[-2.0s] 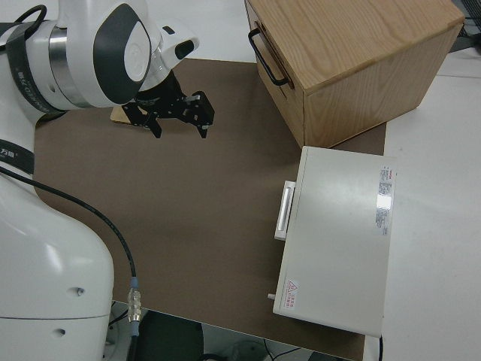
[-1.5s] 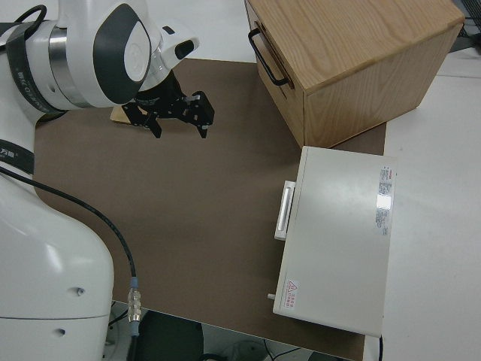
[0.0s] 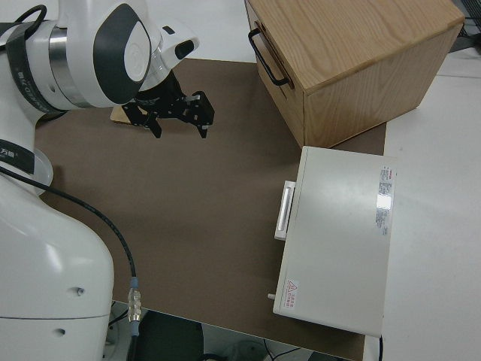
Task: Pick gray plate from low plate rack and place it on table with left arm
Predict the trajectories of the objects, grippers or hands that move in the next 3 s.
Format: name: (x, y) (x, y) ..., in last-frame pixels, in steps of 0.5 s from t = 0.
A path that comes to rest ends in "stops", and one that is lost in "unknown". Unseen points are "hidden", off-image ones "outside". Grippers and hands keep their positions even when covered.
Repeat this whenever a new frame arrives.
gray plate: (26, 172) (33, 174) (40, 176) (47, 178) (49, 180) stops

